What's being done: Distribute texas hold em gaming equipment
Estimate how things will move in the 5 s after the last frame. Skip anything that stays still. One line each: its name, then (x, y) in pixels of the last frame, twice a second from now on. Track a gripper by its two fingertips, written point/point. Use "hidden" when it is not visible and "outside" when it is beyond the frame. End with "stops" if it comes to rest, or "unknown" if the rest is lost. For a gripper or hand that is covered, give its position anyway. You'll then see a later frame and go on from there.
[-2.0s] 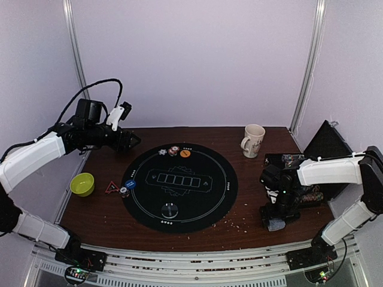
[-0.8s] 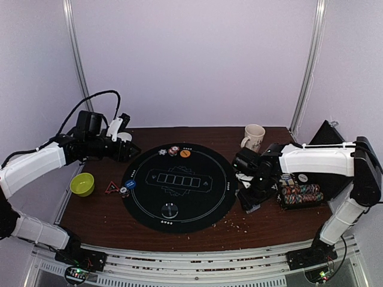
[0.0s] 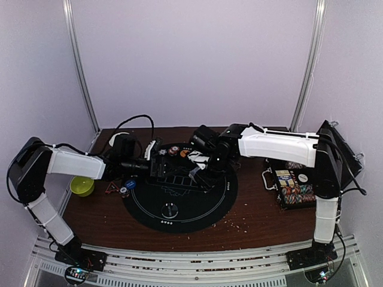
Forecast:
deck of blue-backed playing cards: (198, 176) (196, 178) (193, 180) (191, 181) (190, 182) (190, 181) (189, 181) (189, 181) (190, 180) (191, 176) (193, 174)
blue-backed playing card: (198, 176) (196, 177) (193, 179) (191, 181) (190, 181) (190, 180) (189, 180) (189, 181) (190, 179) (191, 176) (193, 173)
left gripper: (177, 167)/(176, 175) (180, 168)/(179, 176) (184, 169)/(182, 177) (187, 170)/(185, 177) (187, 171)/(186, 177) (188, 172)/(186, 176) (187, 172)/(186, 177) (187, 173)/(186, 177) (187, 171)/(187, 175) (188, 168)/(188, 171) (187, 166)/(187, 167)
right gripper: (195, 174)/(206, 189) (192, 176)/(205, 190) (190, 178)/(203, 192) (187, 180)/(201, 193) (186, 181)/(200, 193) (186, 180)/(200, 192) (186, 181)/(201, 192) (186, 182)/(200, 193) (189, 184)/(203, 195) (196, 182)/(210, 195) (198, 178)/(211, 191)

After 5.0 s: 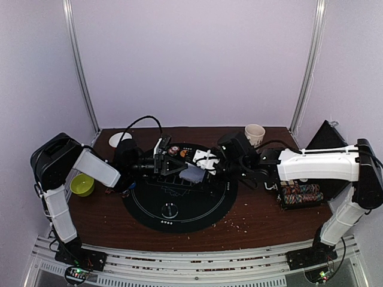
blue-backed playing card: (193, 173) (192, 174) (191, 173) (191, 172) (190, 171) (189, 170) (189, 169) stops
left gripper: (187, 166)/(187, 167) (187, 166)/(187, 167) (187, 166)/(187, 168) (187, 165)/(187, 167) (188, 163)/(187, 167) (187, 162)/(186, 165) (184, 159)/(183, 162) (181, 159)/(181, 161) (180, 160)/(179, 162) stops
right gripper: (198, 178)/(211, 191) (197, 178)/(209, 191) (196, 177)/(207, 188) (195, 174)/(205, 186) (193, 171)/(204, 184) (192, 169)/(203, 182) stops

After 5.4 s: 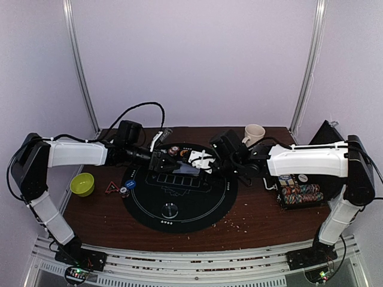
deck of blue-backed playing cards: (190, 170) (193, 170) (196, 169) (198, 167) (199, 166) (201, 165) (202, 165) (205, 163) (216, 161) (221, 161) (220, 161)
blue-backed playing card: (186, 167) (186, 166) (164, 158) (133, 159) (123, 164) (129, 156) (148, 137) (168, 129) (198, 132) (207, 146) (206, 152)
blue-backed playing card: hidden hidden (196, 169) (198, 166) (199, 166) (201, 165) (202, 164) (205, 162) (216, 161) (221, 161) (220, 160)
left gripper: (180, 166)/(180, 167) (177, 161)/(177, 163) (155, 154)/(155, 156) (125, 157)/(125, 159) (115, 162)/(115, 164) (121, 154)/(121, 156) (142, 134)/(142, 136) (162, 128)/(162, 130) (193, 132)/(193, 133) (203, 146)/(203, 148) (201, 148)/(201, 150)
right gripper: (193, 167)/(203, 181) (195, 167)/(204, 181) (197, 166)/(207, 180) (199, 164)/(208, 178) (201, 163)/(210, 177) (203, 162)/(212, 176) (204, 162)/(213, 176) (207, 160)/(216, 174) (218, 158)/(227, 172) (223, 158)/(231, 172) (222, 158)/(230, 172)

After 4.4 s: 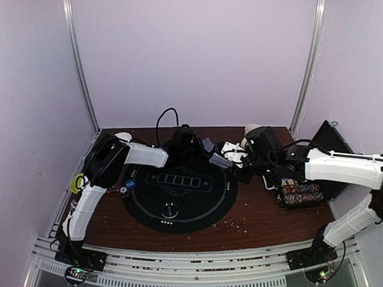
deck of blue-backed playing cards: (221, 161) (221, 161) (218, 159) (215, 157) (204, 162) (198, 165) stops
blue-backed playing card: (207, 145) (206, 151) (206, 153) (205, 154) hidden hidden hidden hidden hidden hidden hidden
blue-backed playing card: (221, 161) (221, 161) (218, 158) (215, 156) (204, 161) (198, 164) (197, 165) (196, 164) (195, 163) stops
left gripper: (203, 145)/(203, 146) (203, 151)/(203, 152) (197, 140)/(197, 141) (191, 128)/(191, 130) (192, 144)/(191, 148) (196, 155)/(194, 160) (196, 156)/(195, 161) (193, 155)/(191, 160) (190, 153)/(188, 158) (188, 154)/(187, 157) (186, 155)/(186, 157)
right gripper: (223, 158)/(231, 172) (223, 158)/(231, 172) (220, 156)/(228, 170) (217, 154)/(226, 167) (205, 158)/(214, 172) (200, 161)/(210, 175) stops

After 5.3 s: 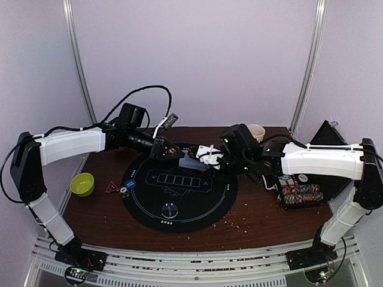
blue-backed playing card: (192, 161) (168, 154) (147, 179) (130, 208) (127, 209) stops
blue-backed playing card: hidden (200, 162) (201, 161) (202, 160) (202, 160) (201, 162) (196, 163) (193, 166) (191, 167) stops
left gripper: (184, 154)/(184, 156) (158, 148)/(158, 150) (137, 175)/(137, 177) (121, 207)/(121, 208) (119, 208)/(118, 210) (126, 181)/(125, 186) (176, 146)/(175, 152) (186, 155)/(185, 161) (187, 161)/(186, 165) (183, 161)/(182, 165) (180, 160)/(180, 163)

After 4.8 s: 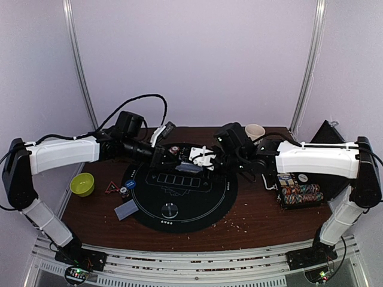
deck of blue-backed playing cards: (190, 167) (190, 167) (190, 167) (192, 167) (194, 166) (196, 166) (202, 163) (210, 159) (214, 157) (217, 156) (218, 155)
blue-backed playing card: (189, 167) (187, 164) (187, 163) (182, 155) (174, 140) (166, 125) (179, 127) (198, 134) (199, 141) (201, 146) (202, 150)
left gripper: (181, 161)/(180, 164) (179, 160)/(178, 162) (178, 159)/(178, 160) (173, 151)/(173, 152) (164, 137)/(164, 139) (155, 123)/(155, 125) (172, 127)/(172, 129) (194, 137)/(194, 139) (196, 144)/(197, 146) (199, 148)/(199, 150) (200, 151)/(200, 153)
right gripper: (193, 164)/(203, 178) (193, 164)/(203, 178) (193, 164)/(203, 178) (194, 164)/(204, 178) (196, 163)/(206, 177) (198, 163)/(208, 177) (204, 160)/(214, 173) (212, 156)/(221, 170) (215, 154)/(224, 168) (219, 153)/(228, 167) (220, 152)/(229, 166)

